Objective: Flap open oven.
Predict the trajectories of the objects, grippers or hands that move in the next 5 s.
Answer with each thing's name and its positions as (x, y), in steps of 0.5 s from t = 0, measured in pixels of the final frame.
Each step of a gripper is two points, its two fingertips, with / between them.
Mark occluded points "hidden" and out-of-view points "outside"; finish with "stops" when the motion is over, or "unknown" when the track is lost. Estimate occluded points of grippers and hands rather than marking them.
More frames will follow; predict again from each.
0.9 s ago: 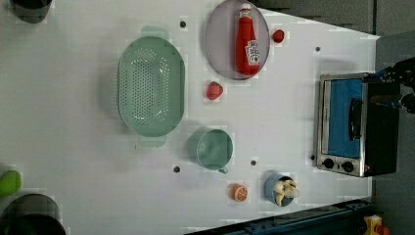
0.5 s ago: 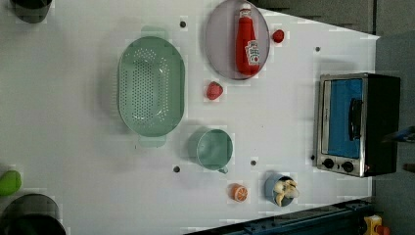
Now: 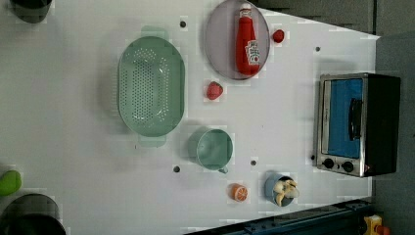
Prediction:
blue oven door with black handle: (346, 118) (346, 118) (346, 118) (346, 118) (346, 118) (346, 118) (346, 118) (346, 118) (344, 118) (332, 118) (318, 117)
black robot gripper: outside (377, 145)/(379, 151) (376, 135)/(377, 140) (370, 121)/(370, 125) (365, 120)/(365, 124) (360, 119)/(360, 123) (356, 118)/(356, 122) (354, 118)/(354, 121) (349, 117)/(349, 121) (326, 116)/(326, 120) (303, 116)/(303, 119)

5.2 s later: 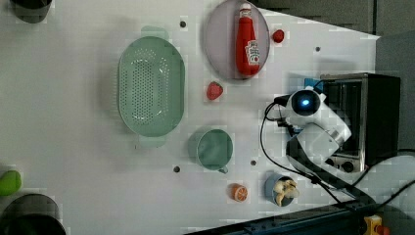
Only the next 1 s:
black robot gripper: (293, 116)/(293, 119) (291, 114)/(291, 119) (288, 103)/(288, 108)

